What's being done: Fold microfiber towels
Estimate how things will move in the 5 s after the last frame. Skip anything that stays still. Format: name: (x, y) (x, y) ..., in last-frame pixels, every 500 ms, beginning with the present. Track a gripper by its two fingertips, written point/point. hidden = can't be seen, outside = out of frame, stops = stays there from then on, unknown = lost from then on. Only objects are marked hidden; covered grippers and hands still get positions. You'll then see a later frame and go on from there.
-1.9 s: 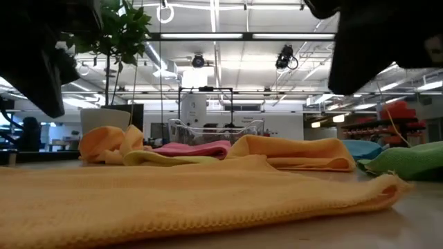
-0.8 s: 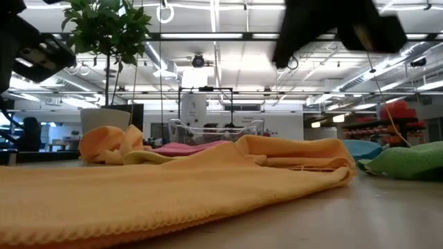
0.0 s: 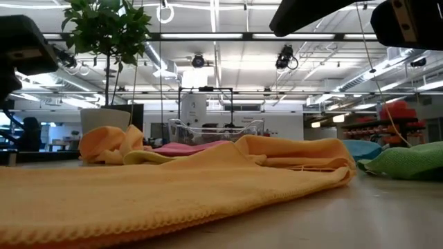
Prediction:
light orange microfiber towel: (149, 193) (149, 193) (149, 193) (149, 193) (147, 189) (137, 167) (128, 145) (262, 104) (301, 145) (298, 166) (303, 168)
robot's left gripper: outside outside outside outside outside outside outside (138, 14)/(138, 14) (190, 93)/(190, 93) (213, 122)/(213, 122) (226, 132)/(225, 132)
robot's right gripper: (279, 33)/(279, 33) outside outside outside outside outside outside outside (399, 71)/(399, 71) (381, 133)/(381, 133) (380, 147)/(381, 148)

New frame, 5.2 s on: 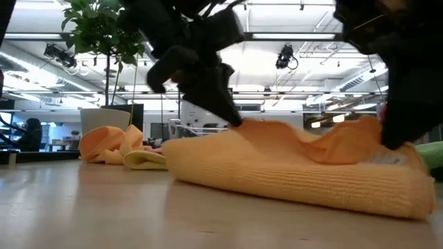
light orange microfiber towel: (305, 169) (309, 171) (313, 173) (315, 174) (316, 175) (316, 175) (316, 173) (312, 162) (287, 168) (284, 173) (278, 175)
robot's left gripper: (239, 123)/(238, 123) (232, 104)/(227, 100) (177, 130)/(185, 109) (183, 152)/(194, 127) (188, 158)/(196, 136) (184, 176)/(191, 155) (180, 165)/(180, 163) (157, 162)/(156, 161) (156, 167)/(156, 166) (166, 161)/(166, 160) (158, 165)/(158, 164)
robot's right gripper: (392, 149)/(392, 149) (396, 149)/(396, 149) (386, 145)/(386, 145) (395, 144)/(396, 144) (385, 144)/(386, 144) (362, 143)/(362, 143) (363, 139)/(364, 139) (380, 114)/(381, 114) (354, 131)/(355, 131) (328, 125)/(349, 128) (329, 117)/(347, 129)

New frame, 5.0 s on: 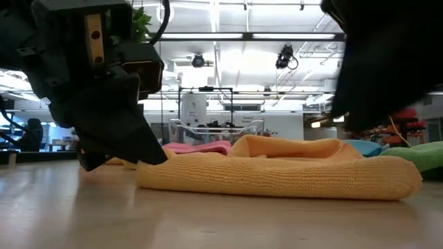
light orange microfiber towel: (278, 175) (263, 177) (270, 179) (271, 180) (271, 180) (271, 180) (271, 180) (268, 178) (254, 174) (242, 173) (234, 173)
robot's left gripper: (158, 165)/(158, 164) (131, 170)/(130, 166) (137, 155)/(135, 101) (165, 152)/(180, 125) (181, 163)/(196, 135) (184, 168)/(197, 148) (197, 169)/(209, 149) (203, 139)/(203, 138) (174, 155)/(175, 154) (168, 165)/(169, 164) (159, 167)/(167, 153)
robot's right gripper: (329, 117)/(347, 129) (358, 206)/(359, 207) (395, 211)/(395, 211) (397, 214)/(398, 214) (393, 213)/(394, 213) (394, 214)/(394, 214) (394, 215)/(395, 215) (395, 215)/(395, 215) (398, 202)/(398, 202) (336, 125)/(336, 126) (310, 172)/(310, 172)

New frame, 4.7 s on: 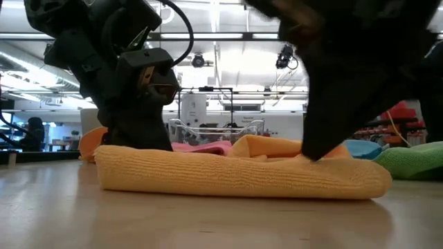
light orange microfiber towel: (239, 173) (231, 173) (223, 173) (210, 173) (206, 176) (206, 176) (206, 176) (206, 176) (206, 173) (208, 160) (229, 114)
robot's left gripper: (167, 167)/(170, 163) (165, 132)/(174, 105) (143, 100)/(136, 61) (103, 192)/(97, 178) (134, 65)/(127, 36) (177, 85)/(174, 66) (192, 111)/(183, 91) (194, 155)/(188, 146) (190, 181)/(186, 178) (166, 171)/(166, 171) (216, 73)/(217, 71)
robot's right gripper: (312, 154)/(312, 154) (314, 185)/(314, 186) (310, 186)/(310, 186) (300, 184)/(300, 184) (292, 96)/(293, 97) (307, 6)/(308, 6) (328, 40)/(328, 40) (313, 54)/(314, 54) (312, 61)/(312, 61) (320, 66)/(320, 66) (320, 66)/(320, 66)

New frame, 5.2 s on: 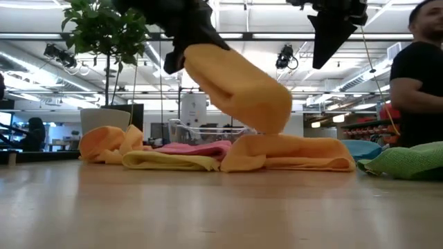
light orange microfiber towel: (242, 89) (221, 73) (176, 138) (176, 140) (176, 140) (176, 140) (176, 140) (177, 141) (177, 142) stops
robot's left gripper: (226, 52)/(227, 51) (214, 44)/(214, 43) (174, 124)/(175, 122) (169, 129)/(171, 127) (167, 130)/(169, 128) (167, 131)/(169, 129) (167, 131)/(169, 129) (163, 135)/(166, 132) (165, 132)/(168, 129) (154, 140)/(157, 138) (154, 139)/(163, 129)
robot's right gripper: (318, 68)/(318, 68) (311, 73)/(311, 73) (307, 75)/(308, 75) (227, 84)/(227, 85) (225, 114)/(237, 126) (220, 114)/(234, 128) (187, 132)/(203, 150) (192, 143)/(201, 150) (217, 117)/(218, 117) (216, 145)/(221, 148) (209, 105)/(220, 113)

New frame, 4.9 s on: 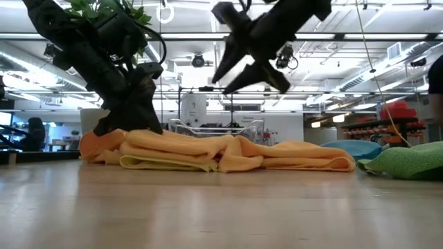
robot's left gripper: (153, 141)/(160, 134) (155, 113)/(167, 96) (173, 120)/(178, 114) (177, 125)/(181, 125) (177, 145)/(180, 147) (181, 136)/(184, 136) (175, 142)/(177, 143) (177, 148)/(178, 149) (178, 145)/(178, 145) (173, 140)/(173, 140) (175, 121)/(175, 122)
robot's right gripper: (214, 84)/(224, 95) (211, 148)/(214, 150) (209, 138)/(212, 139) (208, 130)/(211, 132) (208, 136)/(210, 137) (206, 159)/(208, 160) (206, 159)/(208, 160) (206, 159)/(208, 160) (207, 159)/(209, 160) (207, 156)/(209, 157) (219, 101)/(221, 103)

